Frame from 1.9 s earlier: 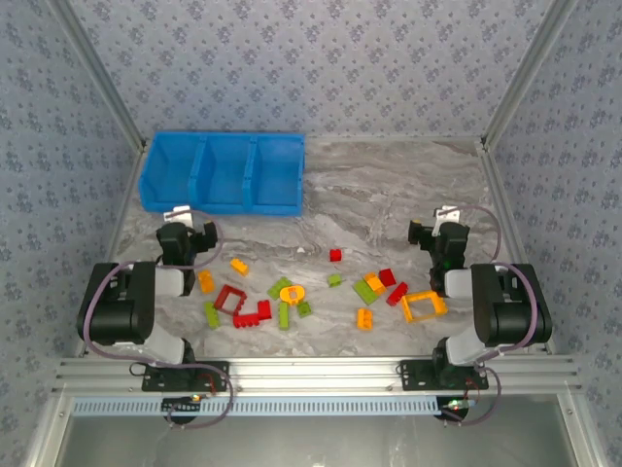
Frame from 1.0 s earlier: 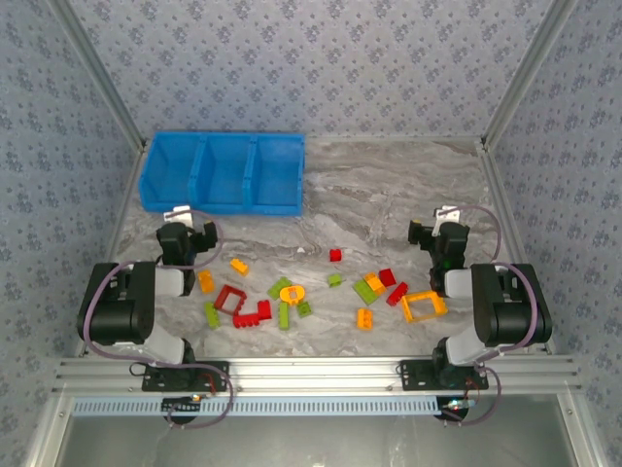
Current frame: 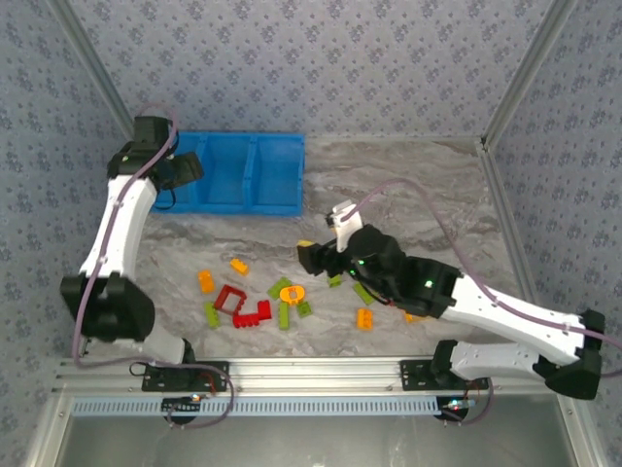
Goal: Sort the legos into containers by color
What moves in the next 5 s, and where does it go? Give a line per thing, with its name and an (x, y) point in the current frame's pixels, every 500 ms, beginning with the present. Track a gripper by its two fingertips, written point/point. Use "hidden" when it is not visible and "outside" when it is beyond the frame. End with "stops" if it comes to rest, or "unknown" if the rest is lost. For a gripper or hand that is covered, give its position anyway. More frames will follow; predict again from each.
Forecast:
blue three-compartment bin: (224, 173) (224, 173) (224, 173) (255, 178) (287, 184) (313, 188) (320, 189) stops
robot's left gripper: (163, 181)/(192, 170) (172, 178)/(198, 170) (187, 170)/(202, 168) (193, 175)/(202, 174) (224, 177)/(231, 176) (286, 192)/(292, 191) (292, 194)/(299, 192) (292, 193)/(299, 192) (284, 187)/(314, 184) (333, 269)/(358, 286) (340, 285)/(362, 306)
robot's right gripper: (303, 241)/(333, 226) (264, 246)/(293, 229) (256, 238)/(285, 223) (259, 235)/(288, 223) (271, 234)/(300, 223) (332, 237)/(364, 231) (358, 240)/(390, 238) (366, 242)/(398, 244) (401, 246)/(427, 259) (432, 301)/(442, 316) (422, 310)/(428, 323)

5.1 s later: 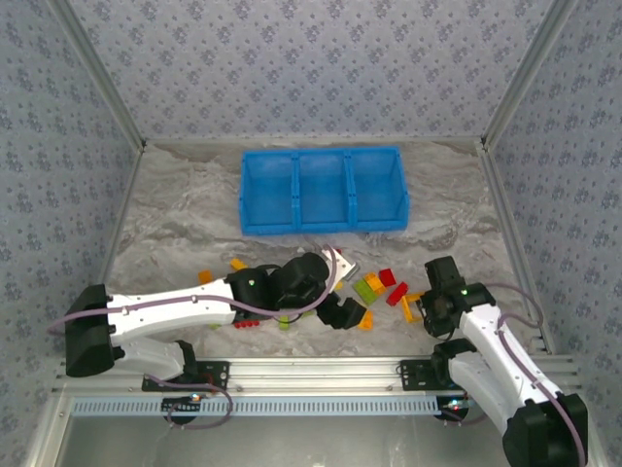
orange lego window frame: (424, 306) (421, 290) (404, 213) (374, 173) (369, 180) (367, 184) stops
red lego window frame: hidden hidden (229, 300) (229, 300) (229, 300) (229, 300) (229, 300) (229, 300) (229, 300) (230, 299) (239, 277)
robot's left gripper: (341, 287)/(363, 308) (357, 288)/(378, 313) (361, 218)/(394, 239) (363, 199)/(399, 213) (361, 199)/(397, 210) (359, 200)/(396, 211) (337, 208)/(373, 217) (231, 257)/(259, 250) (231, 289)/(244, 279) (236, 291)/(244, 282) (238, 288)/(239, 288)
robot's right gripper: (423, 310)/(428, 322) (428, 316)/(428, 317) (410, 212)/(410, 212) (381, 176)/(382, 176) (373, 181)/(374, 181) (370, 182)/(374, 182) (372, 157)/(380, 157) (326, 219)/(338, 215) (290, 303)/(300, 293) (283, 301)/(293, 290) (282, 302)/(293, 291)

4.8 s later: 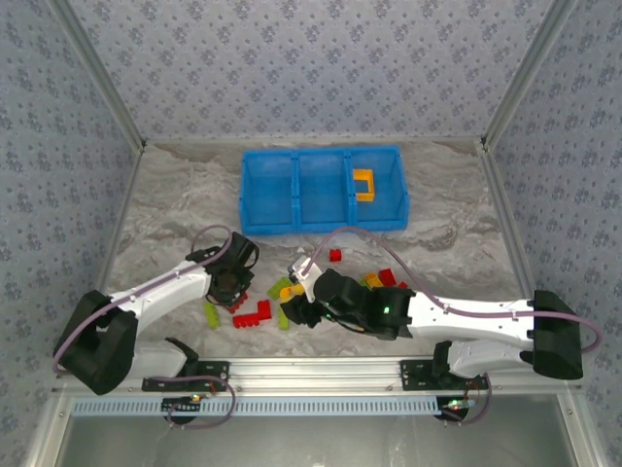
red lego window frame: (231, 298) (252, 246) (272, 194) (268, 186) (264, 180) stops
robot's left gripper: (238, 290)/(241, 287) (237, 277)/(237, 276) (281, 190)/(281, 190) (274, 179)/(274, 179) (273, 181)/(273, 181) (271, 184)/(271, 184) (266, 184)/(274, 184) (262, 162)/(280, 162) (255, 236)/(285, 238) (253, 285)/(282, 290) (257, 283)/(286, 288)
robot's right gripper: (282, 301)/(293, 290) (283, 294)/(295, 283) (295, 230)/(311, 222) (287, 214)/(305, 207) (288, 213)/(307, 206) (290, 214)/(310, 207) (293, 216)/(313, 210) (318, 218)/(338, 212) (332, 261)/(357, 257) (320, 279)/(343, 274) (328, 279)/(340, 277)

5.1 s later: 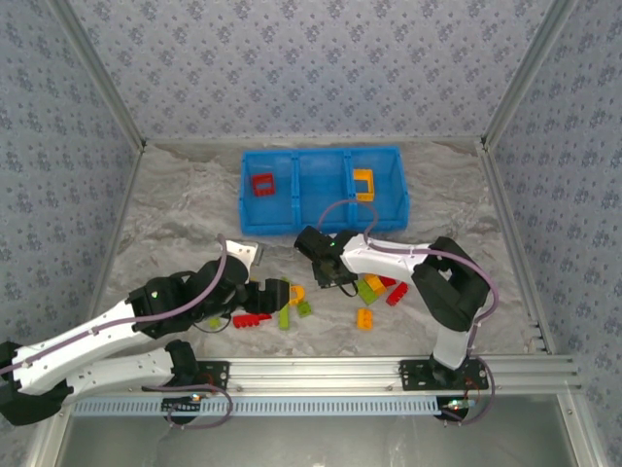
long red lego brick: (246, 320) (246, 320) (246, 320) (246, 320) (246, 320) (246, 320) (246, 320) (247, 301) (251, 213) (271, 174) (276, 180)
robot's left gripper: (258, 283)/(286, 287) (259, 254)/(290, 256) (272, 238)/(304, 241) (258, 247)/(291, 248) (225, 304)/(250, 292) (237, 330)/(249, 311) (240, 328)/(247, 312) (238, 314)/(239, 314) (251, 203)/(253, 201) (271, 173)/(274, 172) (276, 179)/(279, 178)
robot's right gripper: (329, 279)/(339, 277) (319, 216)/(329, 215) (319, 207)/(329, 207) (313, 197)/(332, 197) (304, 264)/(324, 251) (289, 323)/(302, 297) (285, 328)/(297, 302) (284, 325)/(296, 300) (261, 270)/(281, 247) (251, 216)/(275, 198) (257, 213)/(282, 197)

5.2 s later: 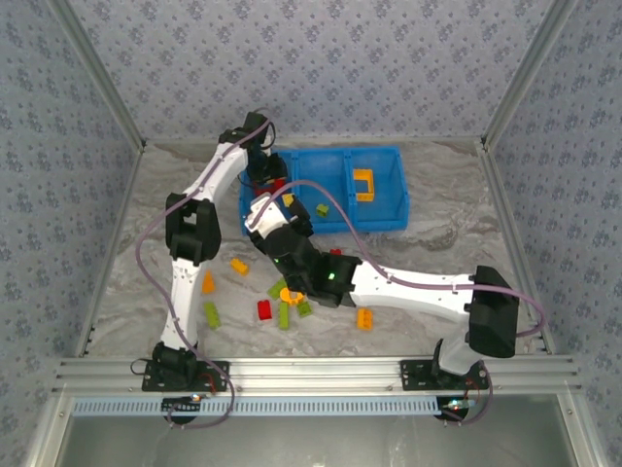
orange lego brick: (364, 319) (364, 319) (364, 319) (364, 319) (365, 311) (369, 278) (374, 225) (380, 184) (382, 190) stops
long green lego brick: (211, 314) (211, 314) (211, 314) hidden hidden hidden hidden (211, 314) (211, 314) (214, 308) (232, 280)
robot's left gripper: (273, 180)/(282, 177) (261, 163)/(276, 158) (285, 254)/(311, 264) (289, 303)/(314, 325) (293, 302)/(319, 323) (312, 278)/(342, 297) (335, 223)/(369, 234) (338, 215)/(371, 226) (283, 230)/(316, 231) (199, 305)/(223, 296) (203, 318)/(219, 309)
robot's right gripper: (259, 215)/(284, 199) (308, 216)/(336, 206) (361, 291)/(392, 292) (355, 309)/(382, 315) (358, 314)/(371, 317) (370, 243)/(383, 246) (377, 178)/(388, 179) (373, 179)/(389, 179) (369, 157)/(388, 157) (285, 287)/(301, 268) (263, 323)/(275, 300)

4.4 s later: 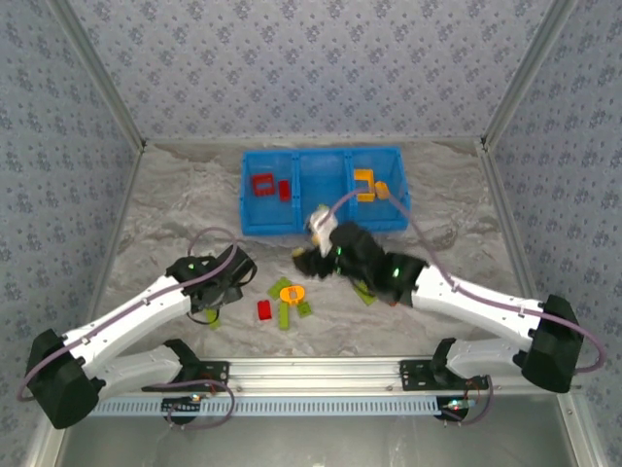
long green lego brick: (211, 314) (228, 285) (245, 257) (283, 220) (325, 192) (319, 200) (312, 210) (308, 214) stops
robot's left gripper: (202, 298)/(228, 288) (201, 319)/(219, 309) (211, 305)/(218, 301) (290, 204)/(297, 203) (323, 191)/(330, 190) (311, 199)/(318, 200) (308, 202)/(319, 202) (310, 188)/(323, 188) (263, 179)/(289, 176) (189, 268)/(212, 259) (162, 286)/(185, 275)
robot's right gripper: (296, 251)/(315, 238) (264, 323)/(276, 300) (264, 313)/(277, 291) (316, 234)/(341, 222) (344, 225)/(371, 218) (355, 221)/(382, 216) (357, 221)/(383, 218) (363, 227)/(388, 224) (360, 252)/(383, 248) (284, 284)/(302, 265) (233, 270)/(251, 254)

